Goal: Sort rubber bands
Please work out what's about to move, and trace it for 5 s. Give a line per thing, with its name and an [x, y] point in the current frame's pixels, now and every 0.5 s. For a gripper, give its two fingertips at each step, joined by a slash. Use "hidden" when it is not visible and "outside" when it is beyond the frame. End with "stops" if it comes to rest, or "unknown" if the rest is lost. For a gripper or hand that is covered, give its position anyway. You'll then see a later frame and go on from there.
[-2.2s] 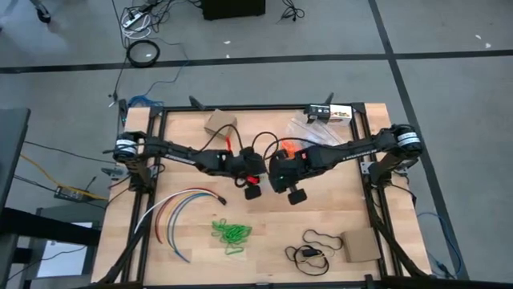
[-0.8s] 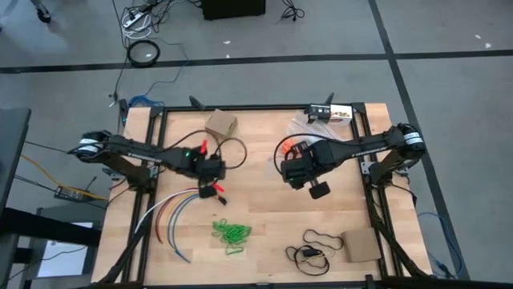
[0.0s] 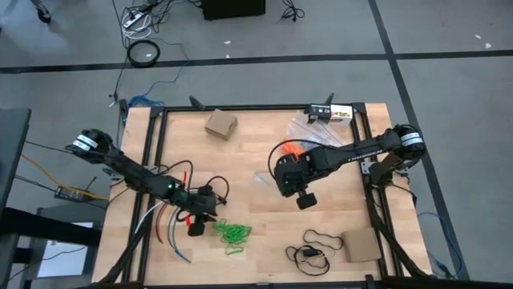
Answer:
green rubber band: [219, 224] [219, 224] [219, 224] [235, 206] [255, 185] [269, 169] hidden hidden hidden [281, 188] [280, 188]
robot's left gripper: [217, 217]/[216, 221] [215, 219]/[214, 223] [218, 221]/[217, 225] [227, 211]/[227, 211] [255, 162]/[255, 162] [271, 167]/[271, 168] [274, 170]/[274, 172] [270, 176]/[269, 178] [265, 176]/[265, 178] [260, 169]/[260, 170] [229, 181]/[229, 181]
robot's right gripper: [288, 187]/[288, 187] [288, 189]/[288, 189] [287, 189]/[287, 189] [286, 189]/[286, 189] [286, 189]/[286, 189] [287, 189]/[287, 189] [293, 186]/[293, 186] [293, 183]/[293, 183] [293, 181]/[293, 181] [297, 180]/[297, 180] [299, 180]/[299, 180]

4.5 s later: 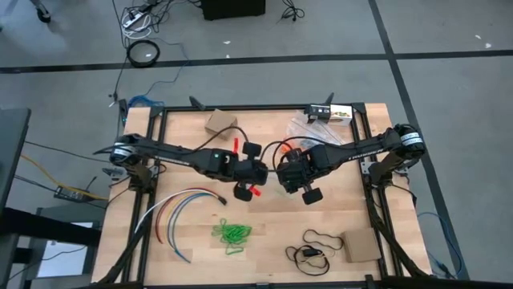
robot's left gripper: [261, 170]/[260, 171] [230, 179]/[230, 180] [222, 193]/[222, 193] [224, 193]/[224, 194] [234, 195]/[234, 195] [240, 196]/[240, 196] [232, 200]/[232, 200] [211, 218]/[211, 219] [214, 229]/[210, 242] [221, 232]/[220, 240] [218, 216]/[218, 216]

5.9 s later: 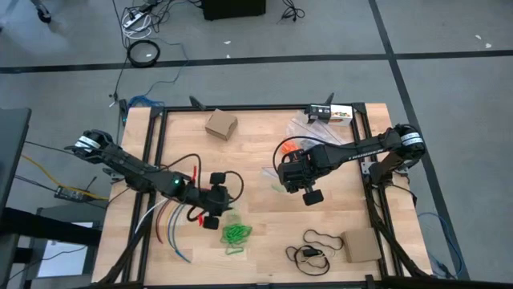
green rubber band: [233, 218] [233, 219] [233, 219] [233, 219] [233, 219] [233, 219] [233, 219] [233, 219] [233, 219] [240, 207] [256, 177]
robot's left gripper: [234, 199]/[233, 208] [230, 198]/[230, 200] [255, 173]/[255, 173] [280, 166]/[280, 166] [279, 173]/[278, 175] [273, 156]/[271, 174] [245, 164]/[241, 180] [232, 206]/[229, 219] [231, 209]/[229, 219] [231, 211]/[231, 212] [250, 176]/[250, 176]

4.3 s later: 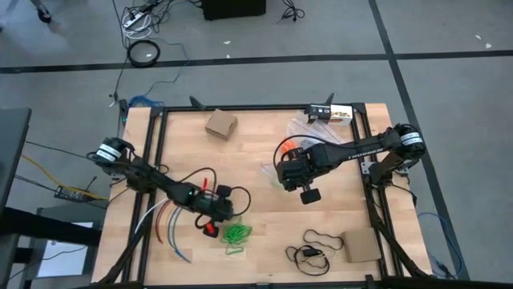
green rubber band: [233, 219] [249, 189] [267, 165] [270, 167] [268, 170] [266, 172] stops
green rubber band: [228, 230] [228, 230] [228, 230] [228, 230] [228, 230] [228, 230] [228, 230] [228, 230] [232, 223] [241, 205] [250, 187]
robot's left gripper: [231, 214]/[231, 215] [242, 194]/[242, 194] [262, 157]/[262, 157] [268, 163]/[268, 165] [267, 154]/[262, 168] [236, 200]/[232, 212] [229, 225]/[226, 233] [227, 223]/[226, 228] [227, 226]/[226, 230] [228, 225]/[228, 226] [242, 190]/[242, 190]

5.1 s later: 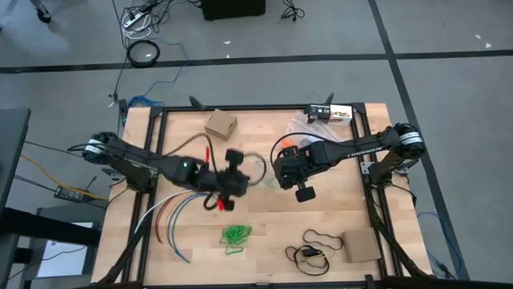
green rubber band: [265, 173] [266, 175] [268, 177] [269, 178] [269, 180] [269, 181] stops
green rubber band: [252, 183] [262, 176] [270, 172] [269, 178] [269, 180] [269, 182] stops
green rubber band: [240, 231] [240, 231] [240, 231] [240, 231] [243, 227] [246, 222] [248, 218] stops
robot's left gripper: [249, 178]/[249, 178] [268, 155]/[268, 156] [270, 159]/[269, 165] [252, 173]/[247, 189] [238, 220]/[234, 234] [239, 228]/[236, 241] [241, 220]/[241, 221] [240, 201]/[238, 216] [227, 201]/[226, 218] [222, 219]/[221, 231] [221, 221]/[221, 228]

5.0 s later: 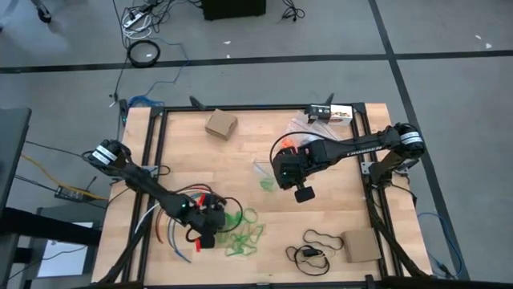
green rubber band: [222, 235] [236, 217] [267, 165] [267, 169] [269, 185] stops
green rubber band: [250, 215] [250, 215] [250, 215] [250, 215] [250, 215] [250, 215] [250, 215] [250, 215] [258, 202] [265, 187] [269, 180]
robot's left gripper: [221, 221]/[221, 228] [232, 195]/[232, 195] [265, 147]/[265, 147] [269, 152]/[269, 152] [265, 165]/[265, 173] [254, 165]/[255, 182] [250, 198]/[248, 212] [251, 205]/[251, 214] [252, 204]/[252, 204] [263, 161]/[263, 161] [269, 156]/[269, 156]

